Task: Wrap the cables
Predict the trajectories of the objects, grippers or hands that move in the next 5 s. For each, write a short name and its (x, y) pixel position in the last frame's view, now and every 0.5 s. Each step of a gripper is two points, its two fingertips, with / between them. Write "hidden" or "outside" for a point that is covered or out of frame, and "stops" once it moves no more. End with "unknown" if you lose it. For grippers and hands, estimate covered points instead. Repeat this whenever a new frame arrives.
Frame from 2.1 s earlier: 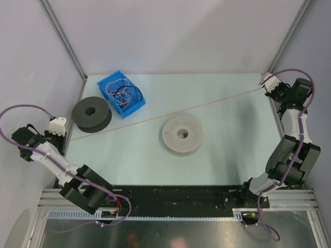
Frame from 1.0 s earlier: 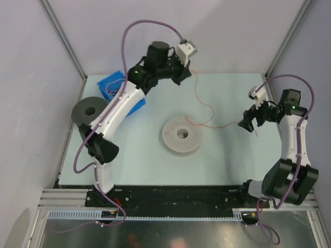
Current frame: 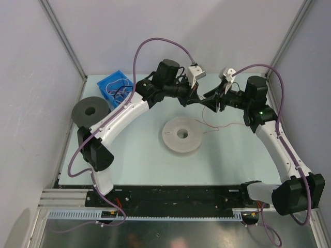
white spool: (183, 135) (183, 135) (183, 135) (183, 135) (189, 139) (184, 153) (183, 150) (181, 147) (176, 148) (171, 148) (165, 148)
thin orange cable: (217, 125) (219, 125) (223, 126) (226, 127) (227, 127) (223, 130) (223, 134) (222, 137) (220, 137) stops
robot's left gripper: (201, 101)/(201, 101) (189, 95)/(197, 108) (160, 115)/(169, 122) (165, 126)/(174, 129) (177, 130)/(177, 130) (175, 152)/(175, 152) (173, 146)/(173, 155) (171, 120)/(173, 138) (180, 128)/(180, 138) (185, 136)/(185, 139) (182, 133)/(182, 133)
robot's right gripper: (200, 101)/(203, 95) (208, 101)/(208, 101) (225, 104)/(225, 104) (226, 109)/(226, 109) (228, 108)/(229, 108) (221, 115)/(221, 114) (205, 139)/(205, 139) (200, 138)/(200, 138) (190, 137)/(190, 137) (186, 134)/(186, 134) (185, 137)/(186, 136)

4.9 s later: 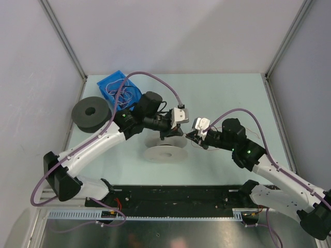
white spool: (166, 148) (158, 148) (152, 148) (151, 149) (156, 150) (157, 151) (158, 151) (157, 151) (156, 149) (154, 146) (154, 136)
thin orange cable: (219, 137) (217, 136) (213, 138) (211, 139) (210, 140) (209, 140) (209, 140) (209, 140) (208, 140) (206, 140) (202, 138)
robot's left gripper: (183, 134)/(183, 134) (178, 127)/(178, 133) (151, 125)/(155, 137) (155, 137)/(155, 137) (159, 137)/(159, 138) (157, 133)/(158, 145) (159, 136)/(159, 145) (161, 138)/(161, 141) (160, 139)/(160, 139) (159, 138)/(159, 138) (155, 124)/(155, 124)
robot's right gripper: (186, 136)/(186, 135) (185, 136)/(185, 136) (182, 144)/(182, 144) (172, 149)/(172, 149) (169, 147)/(169, 147) (168, 147)/(168, 147) (167, 146)/(167, 146) (166, 145)/(166, 145) (168, 143)/(168, 143) (170, 143)/(170, 141) (188, 132)/(196, 116)

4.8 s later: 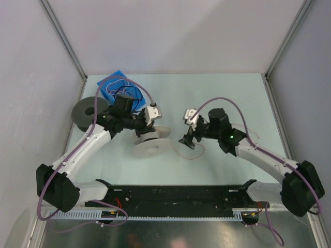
white spool: (153, 142) (157, 124) (158, 115) (155, 106) (153, 93) (153, 82) (151, 72) (151, 73) (158, 96) (162, 114) (163, 114)
thin orange cable: (204, 141) (197, 132) (193, 130) (192, 126) (190, 121) (190, 116) (189, 112) (185, 113) (181, 117) (190, 113) (199, 111)
robot's left gripper: (155, 130)/(155, 130) (157, 110)/(157, 110) (155, 101)/(155, 101) (150, 91)/(150, 91) (147, 78)/(147, 78) (146, 62)/(146, 62) (141, 54)/(141, 54) (144, 60)/(144, 60) (152, 88)/(152, 88) (162, 105)/(162, 105) (159, 100)/(159, 100)
robot's right gripper: (179, 140)/(185, 123) (199, 132)/(210, 117) (204, 145)/(209, 128) (195, 146)/(199, 129) (196, 138)/(200, 122) (181, 135)/(185, 118) (179, 125)/(179, 125) (176, 135)/(176, 135) (179, 125)/(179, 125) (192, 104)/(192, 104) (206, 107)/(206, 107)

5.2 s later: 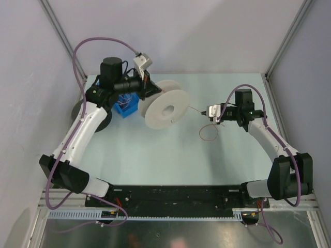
white spool: (163, 104) (160, 80) (158, 72) (155, 73) (153, 75) (147, 73) (150, 89) (157, 103) (163, 103) (164, 95) (161, 86)
thin orange cable: (199, 113) (185, 100) (169, 102) (167, 103) (164, 104) (158, 104) (157, 111) (165, 111) (174, 105) (181, 111) (177, 105)
robot's left gripper: (160, 89)/(160, 89) (152, 63)/(152, 63) (147, 56)/(147, 56) (146, 59)/(146, 59) (143, 60)/(143, 60) (133, 57)/(133, 57) (134, 74)/(134, 74) (158, 101)/(158, 101) (165, 99)/(165, 99) (158, 79)/(158, 79) (150, 70)/(150, 70)
robot's right gripper: (202, 113)/(202, 113) (202, 119)/(208, 101) (203, 115)/(212, 99) (188, 124)/(193, 108) (171, 128)/(174, 116) (168, 127)/(168, 127) (172, 131)/(172, 131) (188, 93)/(188, 93) (196, 90)/(196, 90) (196, 107)/(203, 94) (195, 111)/(205, 99)

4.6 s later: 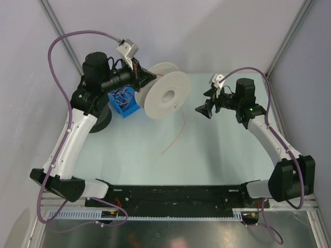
white spool: (163, 90) (160, 84) (157, 77) (154, 72) (152, 70) (152, 69) (150, 71) (146, 73) (149, 86) (160, 108) (169, 118)
thin orange cable: (180, 113) (175, 102) (170, 92) (168, 87) (168, 83) (168, 82) (165, 85) (159, 91) (158, 104) (161, 121) (167, 126)
robot's left gripper: (156, 75)/(156, 75) (149, 69)/(149, 69) (145, 64)/(145, 64) (138, 61)/(138, 61) (134, 64)/(134, 64) (134, 63)/(134, 63) (134, 63)/(134, 63) (126, 61)/(126, 61) (139, 76)/(139, 76) (153, 95)/(153, 95) (169, 103)/(169, 103)
robot's right gripper: (196, 109)/(204, 94) (196, 110)/(206, 99) (186, 117)/(196, 105) (180, 115)/(193, 104) (167, 117)/(178, 105) (167, 113)/(179, 104) (172, 105)/(174, 104) (168, 118)/(168, 118) (166, 141)/(166, 141) (173, 131)/(173, 131) (181, 117)/(181, 116)

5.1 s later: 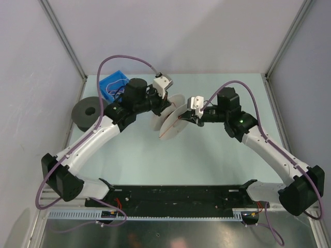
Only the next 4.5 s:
white spool: (170, 117) (163, 118) (163, 124) (167, 120) (170, 115) (174, 108) (175, 93) (180, 88) (186, 87) (193, 88)
robot's left gripper: (170, 103)/(170, 103) (160, 104)/(160, 104) (163, 111)/(163, 111) (159, 117)/(159, 117) (165, 109)/(165, 109) (166, 91)/(166, 91) (167, 82)/(167, 82) (171, 82)/(171, 82) (177, 87)/(177, 87) (182, 86)/(182, 86)
robot's right gripper: (179, 117)/(179, 117) (170, 131)/(170, 131) (161, 122)/(161, 122) (173, 107)/(173, 107) (192, 114)/(192, 114) (191, 102)/(191, 102) (189, 96)/(189, 96) (193, 90)/(193, 90) (198, 93)/(198, 93) (202, 92)/(202, 92)

